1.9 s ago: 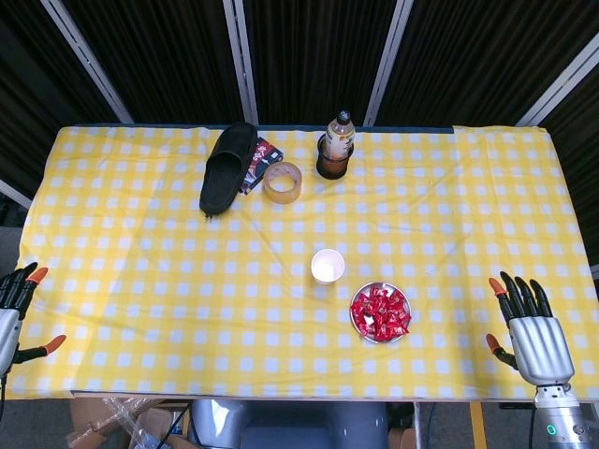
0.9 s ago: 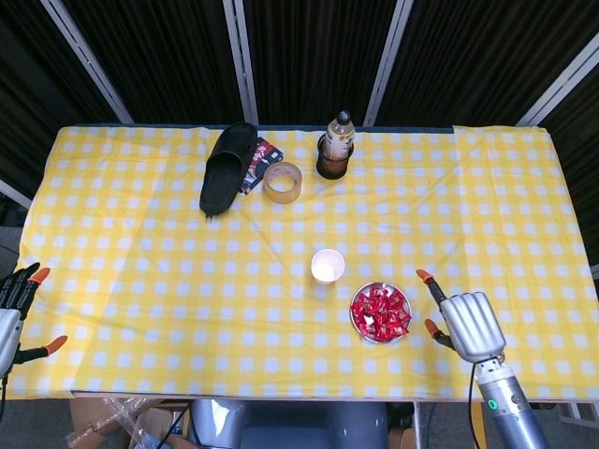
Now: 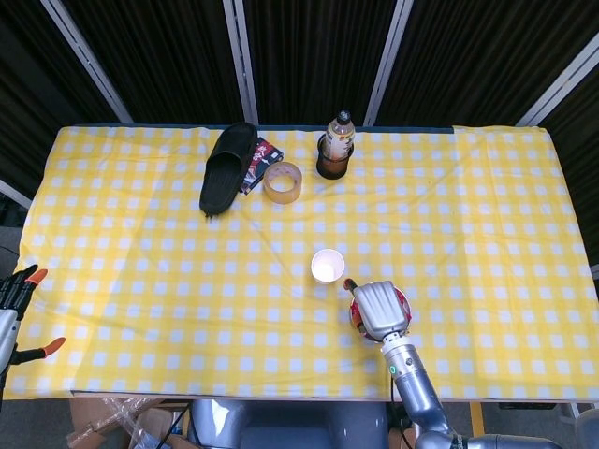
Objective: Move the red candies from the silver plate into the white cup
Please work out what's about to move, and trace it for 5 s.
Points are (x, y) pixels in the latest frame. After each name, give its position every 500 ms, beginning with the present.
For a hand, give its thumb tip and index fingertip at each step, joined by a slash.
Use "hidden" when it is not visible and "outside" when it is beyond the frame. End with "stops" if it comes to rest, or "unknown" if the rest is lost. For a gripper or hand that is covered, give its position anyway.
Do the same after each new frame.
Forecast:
red wrapped candy: hidden (369, 309) (368, 309) (363, 307) (348, 289) (330, 268) (323, 268) (323, 273) stops
right robot hand: (355, 305)/(345, 284) (363, 316)/(357, 291) (368, 317)/(363, 296) (364, 310)/(362, 297) (349, 292)/(347, 280) (331, 270)/(329, 259) (324, 267)/(318, 248) (338, 285)/(329, 255) (369, 309)/(360, 277) (387, 317)/(380, 287) (383, 314)/(377, 290)

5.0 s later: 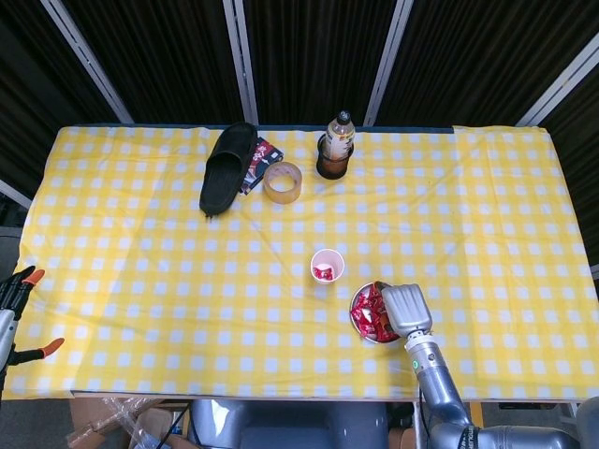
red wrapped candy: (378, 297) (377, 299) (376, 302) (372, 302) (353, 280) (333, 264) (323, 259) (325, 259) (326, 264) stops
right robot hand: (383, 314)/(377, 290) (381, 312)/(377, 293) (379, 310)/(376, 297) (374, 307)/(371, 296) (357, 284)/(354, 272) (338, 268)/(334, 255) (328, 264)/(324, 251) (329, 263)/(326, 251) (331, 263)/(324, 247) (337, 270)/(329, 248) (368, 300)/(358, 260)

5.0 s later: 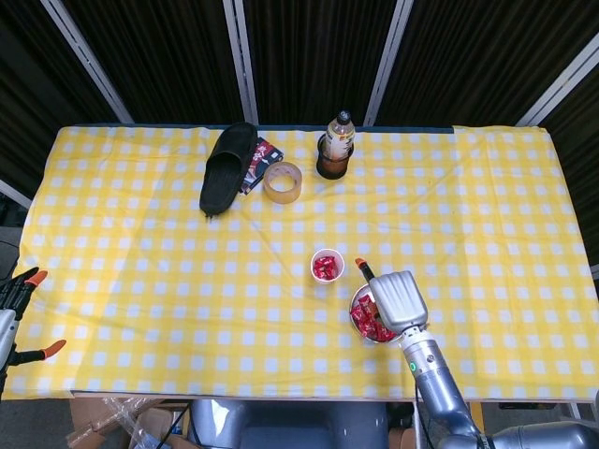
red wrapped candy: (365, 301) (365, 301) (365, 301) (366, 302) (367, 304) (361, 298) (344, 278) (333, 267) (327, 269) stops
right robot hand: (368, 300)/(358, 260) (377, 320)/(371, 285) (374, 320)/(367, 290) (372, 314)/(366, 293) (369, 310)/(365, 298) (363, 303)/(360, 291) (346, 283)/(343, 270) (333, 272)/(330, 258) (328, 269)/(323, 250) (335, 279)/(328, 258) (364, 311)/(356, 288)

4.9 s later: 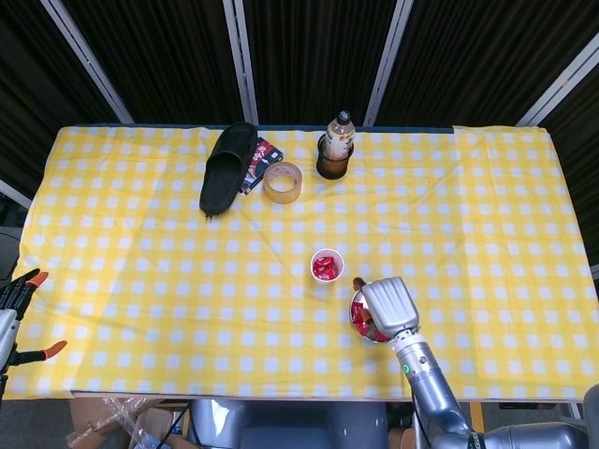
red wrapped candy: hidden hidden hidden (380, 308) (381, 308) (383, 310) (381, 311) (379, 311) (377, 308) (368, 294) (349, 273)
right robot hand: (363, 309)/(356, 286) (367, 322)/(359, 297) (373, 330)/(365, 301) (386, 322)/(378, 287) (394, 318)/(387, 292) (392, 318)/(387, 301) (390, 319)/(385, 304) (387, 319)/(383, 306) (384, 316)/(381, 303) (375, 301)/(372, 287) (357, 280)/(354, 265)

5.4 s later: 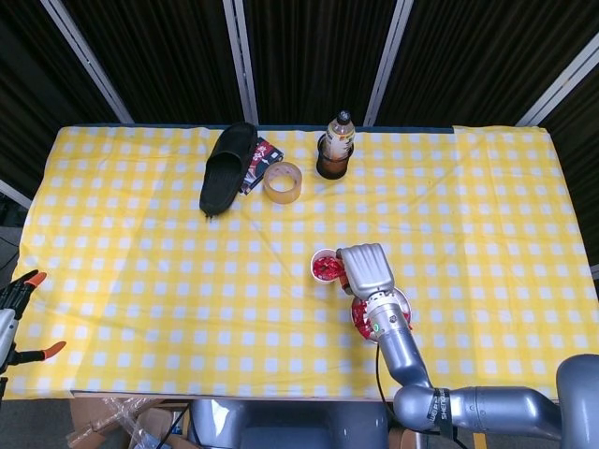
red wrapped candy: (402, 319) (402, 319) (402, 319) (402, 319) hidden hidden hidden (395, 312) (394, 312) (390, 315) (381, 306)
right robot hand: (342, 274)/(339, 259) (338, 271)/(335, 258) (336, 270)/(332, 255) (336, 272)/(330, 251) (357, 301)/(348, 274) (376, 314)/(367, 287) (388, 319)/(381, 294) (393, 320)/(388, 299) (394, 319)/(390, 305) (390, 320)/(387, 309) (381, 312)/(378, 300)

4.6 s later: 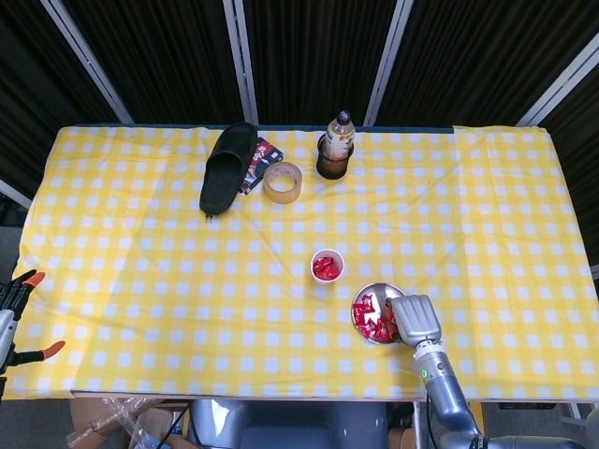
red wrapped candy: (389, 315) (378, 304) (363, 290) (334, 272) (320, 263) (323, 267) stops
right robot hand: (389, 321)/(387, 310) (379, 310)/(376, 297) (363, 296)/(359, 282) (334, 277)/(331, 264) (322, 268)/(317, 254) (324, 271)/(317, 252) (349, 295)/(341, 274) (372, 318)/(365, 295) (383, 331)/(377, 306) (388, 333)/(381, 309) (392, 333)/(385, 312)

